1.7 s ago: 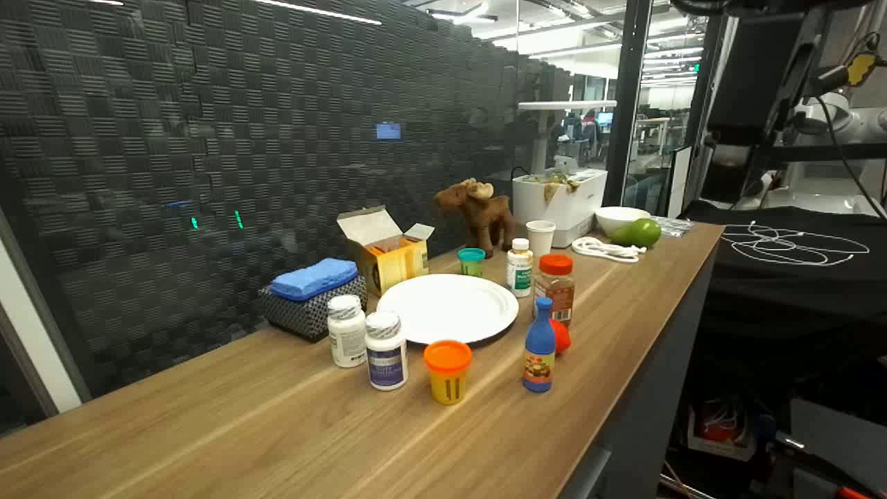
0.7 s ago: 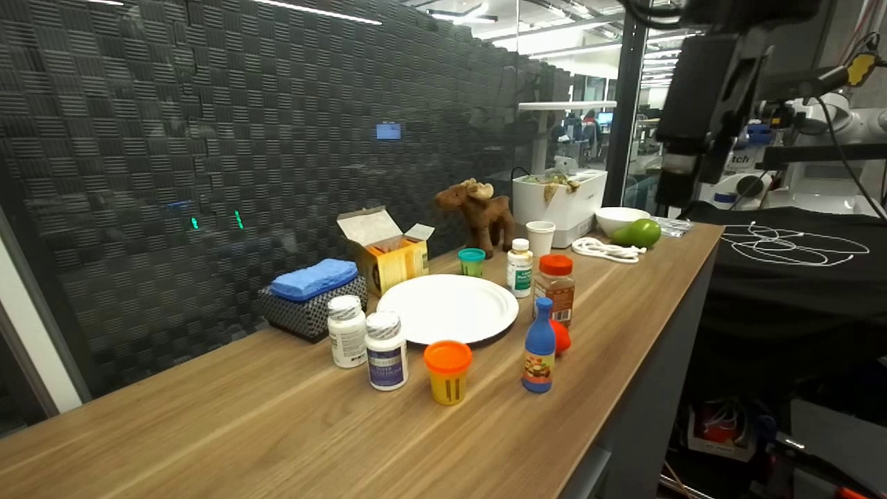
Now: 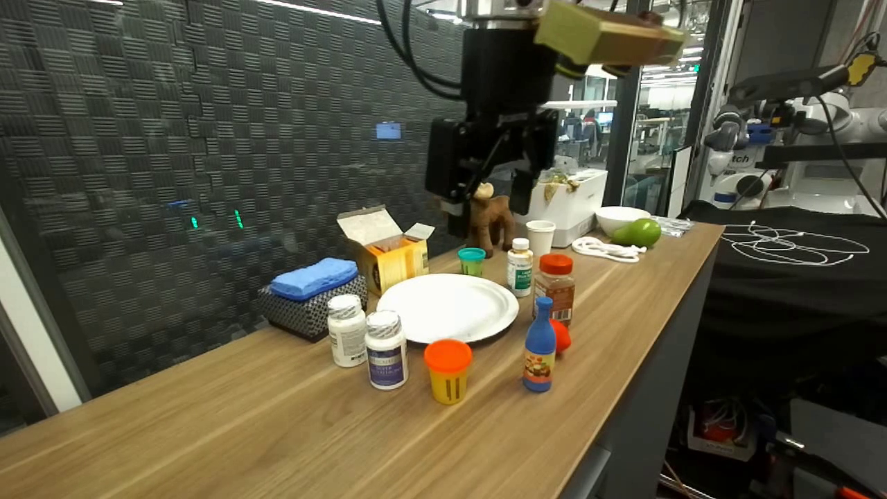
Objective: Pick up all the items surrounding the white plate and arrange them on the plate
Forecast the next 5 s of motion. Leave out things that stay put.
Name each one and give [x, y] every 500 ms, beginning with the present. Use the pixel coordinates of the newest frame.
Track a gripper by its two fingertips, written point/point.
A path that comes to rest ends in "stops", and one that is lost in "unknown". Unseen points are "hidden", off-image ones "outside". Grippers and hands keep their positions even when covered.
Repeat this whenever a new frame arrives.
white pill bottle with white label: [348, 331] [348, 331] [348, 331] [348, 331] [348, 331] [339, 335] [347, 288] [365, 252] [409, 266] [425, 275] [426, 286]
gripper: [515, 213]/[459, 236] [414, 243]/[343, 265] [387, 279]/[318, 309] [379, 284]/[313, 311] [374, 298]/[321, 319] [351, 315]/[320, 328] [337, 281]/[304, 292] [378, 235]/[349, 242] [422, 252]/[396, 259] [439, 258]/[414, 264] [438, 274]/[413, 278]

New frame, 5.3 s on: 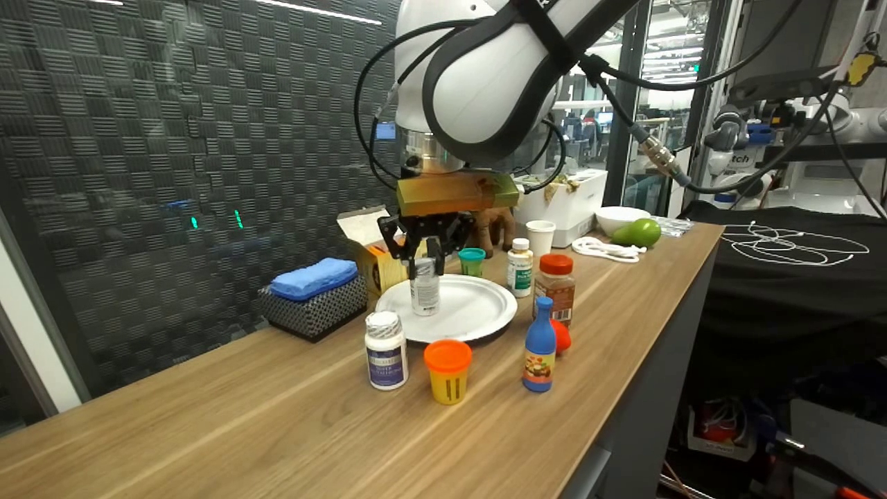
white pill bottle with purple label: [387, 351] [387, 351] [387, 351] [387, 351] [387, 351] [391, 341] [391, 299] [396, 274] [410, 289] [411, 302] [411, 308]
gripper: [437, 273]/[412, 277] [433, 259]/[378, 269] [405, 254]/[337, 265] [409, 307]/[335, 326] [407, 319]/[350, 335] [402, 322]/[368, 332] [398, 267]/[366, 275] [417, 251]/[387, 256] [427, 270]/[397, 276] [423, 283]/[394, 288] [423, 288]/[394, 294]

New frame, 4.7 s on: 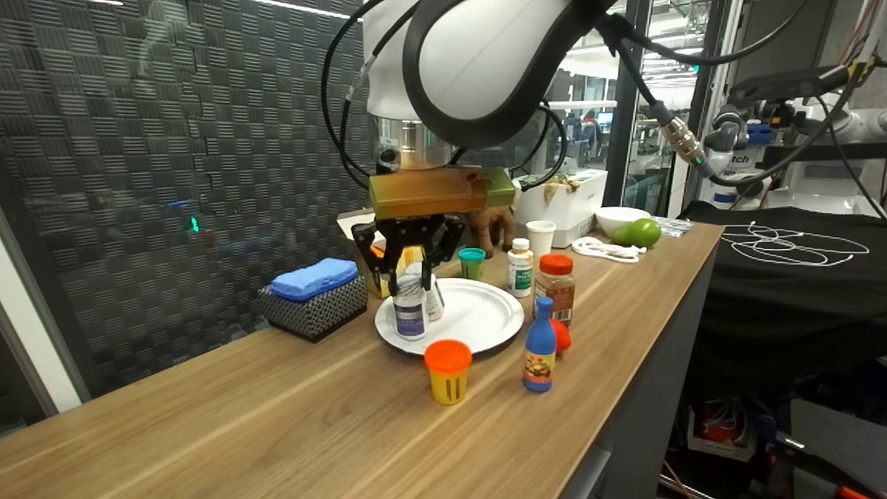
green tub with teal lid: [471, 265] [471, 265] [471, 265] [471, 265] [471, 265] [471, 265] [471, 265] [471, 265] [471, 265] [470, 257] [463, 238]
gripper: [423, 287]/[394, 292] [425, 288]/[394, 293] [441, 266]/[379, 275] [474, 186]/[413, 198] [521, 186]/[469, 202] [517, 210]/[475, 225] [500, 233]/[463, 248] [490, 240]/[456, 256] [487, 252]/[454, 269] [480, 254]/[462, 265] [470, 225]/[453, 237]

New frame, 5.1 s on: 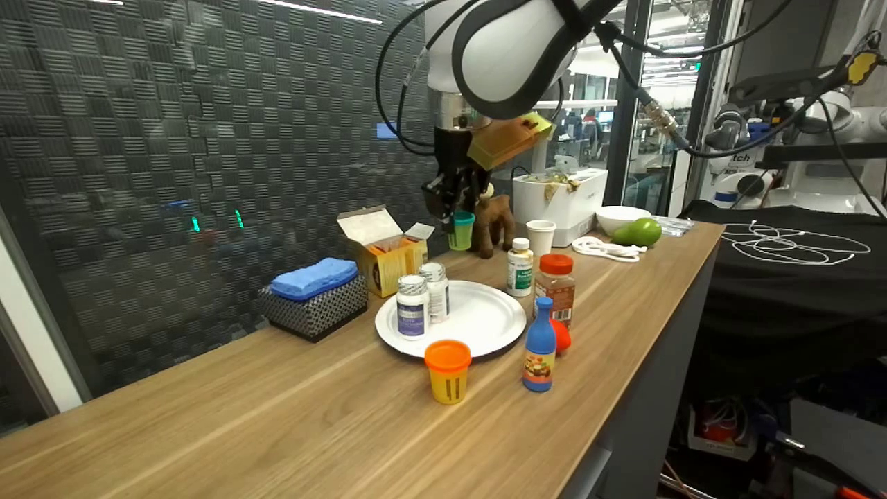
green tub with teal lid: [460, 231] [477, 254] [486, 276] [486, 276] [476, 277] [466, 280] [459, 288] stops
gripper: [468, 220]/[449, 233] [485, 243]/[465, 256] [495, 265]/[473, 276] [495, 265]/[472, 276] [490, 268]/[466, 279] [476, 268]/[452, 278] [480, 263]/[444, 278] [482, 258]/[438, 275] [484, 230]/[438, 243] [523, 198]/[475, 214] [548, 220]/[498, 232]

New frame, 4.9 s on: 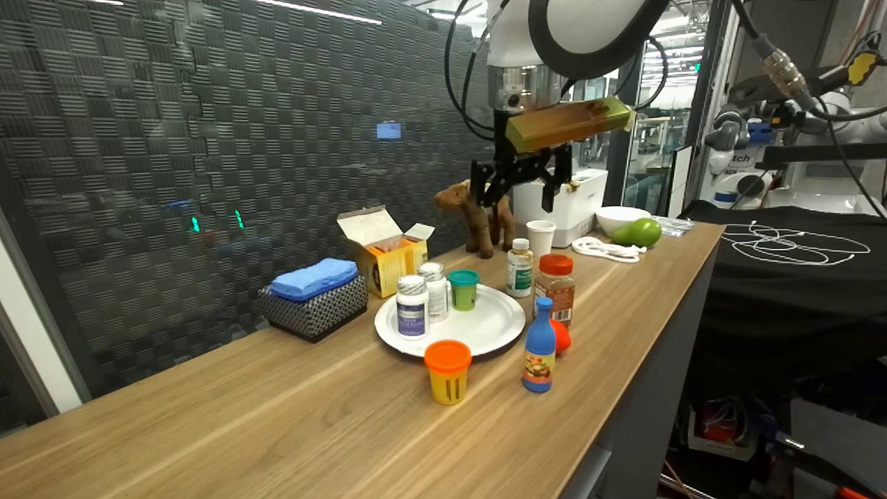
white bottle with green label: [520, 268] [520, 268] [519, 267] [519, 266] [513, 254] [503, 235] [490, 244] [472, 275] [457, 302] stops
gripper: [545, 211]/[495, 226] [550, 232]/[501, 242] [549, 239]/[504, 249] [529, 250]/[512, 253] [523, 244]/[508, 247] [515, 207]/[499, 212] [495, 226]/[477, 232] [475, 262]/[458, 270] [465, 280]/[448, 287] stops

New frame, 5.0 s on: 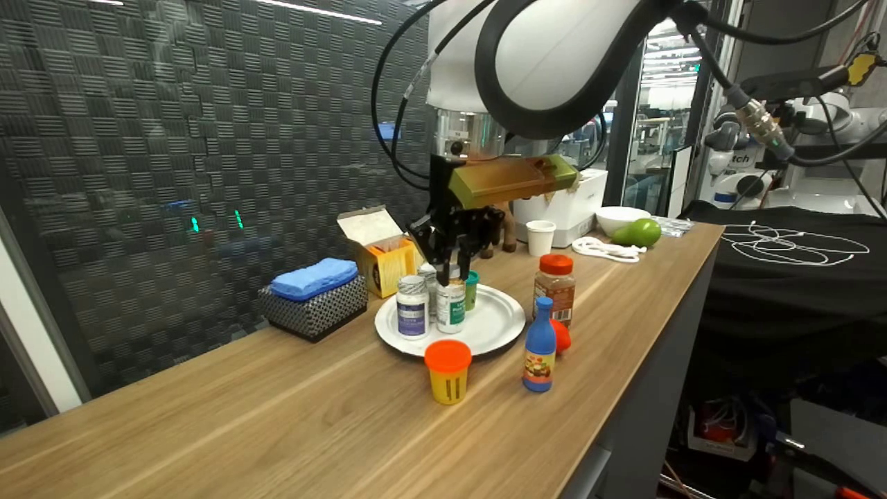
gripper: [460, 277]/[443, 283] [455, 276]/[438, 281] [450, 276]/[432, 282] [461, 264]/[417, 283] [471, 232]/[422, 252] [520, 212]/[467, 230] [596, 216]/[536, 232] [608, 233]/[549, 245] [591, 257]/[534, 264] [570, 264]/[540, 267] [566, 260]/[537, 264]

